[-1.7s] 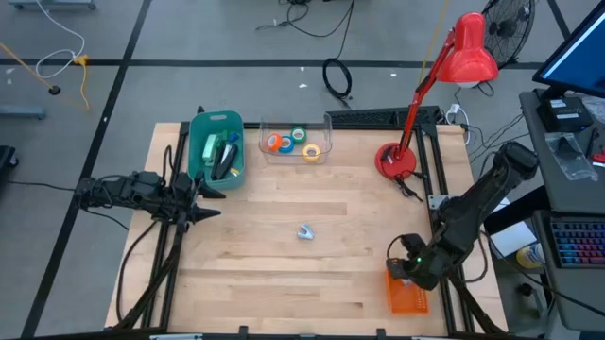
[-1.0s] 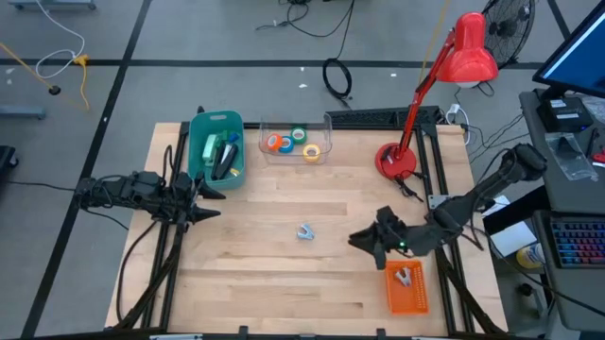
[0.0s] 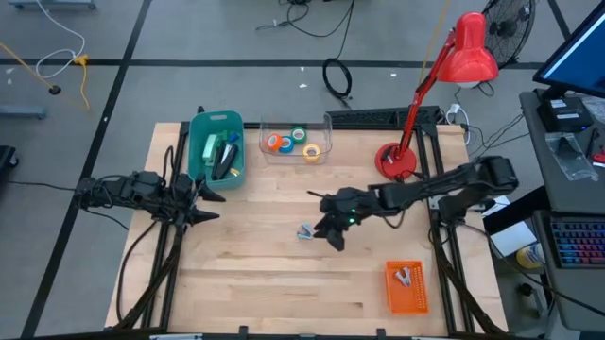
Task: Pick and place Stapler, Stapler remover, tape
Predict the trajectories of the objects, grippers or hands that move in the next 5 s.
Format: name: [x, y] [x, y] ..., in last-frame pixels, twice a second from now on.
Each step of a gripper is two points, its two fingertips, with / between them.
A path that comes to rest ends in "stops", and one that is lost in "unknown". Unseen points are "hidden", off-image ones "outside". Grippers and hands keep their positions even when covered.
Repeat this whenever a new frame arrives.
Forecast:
robot's right gripper: [314, 235]/[315, 229] [303, 232]/[305, 224] [304, 230]/[307, 223] [302, 228]/[306, 222] [303, 228]/[307, 222] [302, 229]/[306, 223] [302, 229]/[306, 223] [299, 235]/[307, 225] stops

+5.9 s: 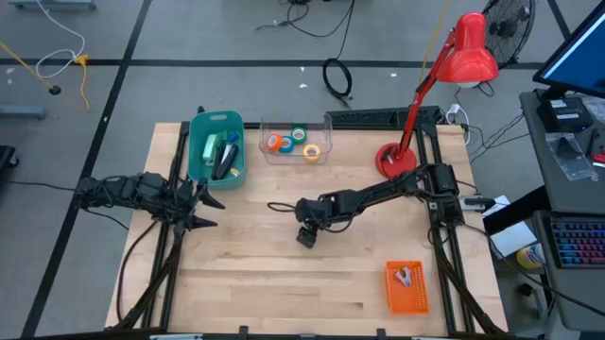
light blue staple remover: hidden hidden hidden hidden hidden [388, 256] [394, 272] [402, 292] stops
robot's left gripper: [224, 209]/[217, 225] [224, 209]/[217, 225] [224, 209]/[217, 225] [224, 209]/[217, 225] [224, 209]/[217, 225] [225, 204]/[219, 220] [226, 199]/[221, 215] stops
robot's right gripper: [301, 231]/[308, 218] [307, 230]/[314, 218] [313, 226]/[316, 222] [313, 213]/[314, 211] [335, 217]/[335, 216] [368, 238]/[368, 237] [410, 288]/[411, 287] [405, 292]/[408, 292] [403, 291]/[405, 290] [401, 291]/[405, 290] [403, 298]/[410, 295]

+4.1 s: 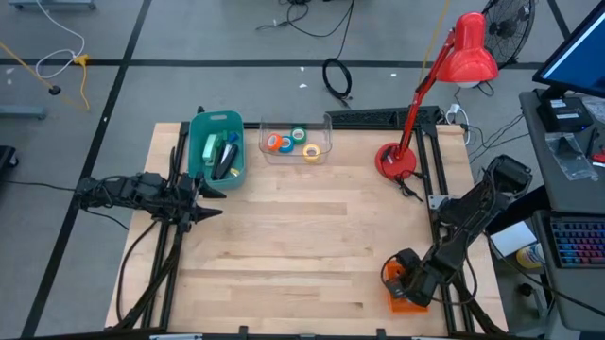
robot's right gripper: [403, 290]/[406, 289] [400, 291]/[405, 290] [405, 297]/[412, 294] [380, 266]/[383, 265] [365, 248]/[365, 248] [349, 206]/[349, 206] [363, 181]/[363, 181] [379, 177]/[379, 177] [381, 181]/[381, 181] [395, 172]/[395, 172] [394, 175]/[394, 175]

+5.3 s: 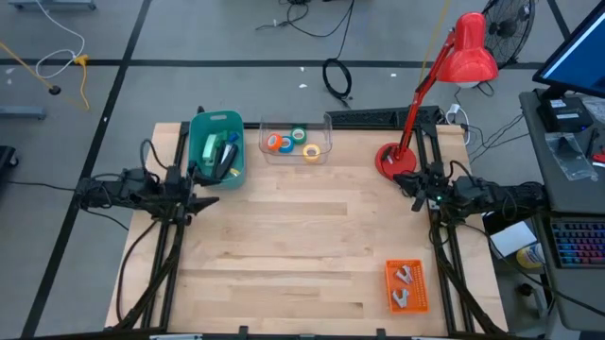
robot's left gripper: [222, 182]/[219, 199] [225, 187]/[224, 203] [227, 192]/[224, 208] [224, 190]/[221, 207] [233, 202]/[228, 219] stops
robot's right gripper: [394, 176]/[394, 176] [388, 181]/[388, 181] [382, 193]/[382, 193] stops

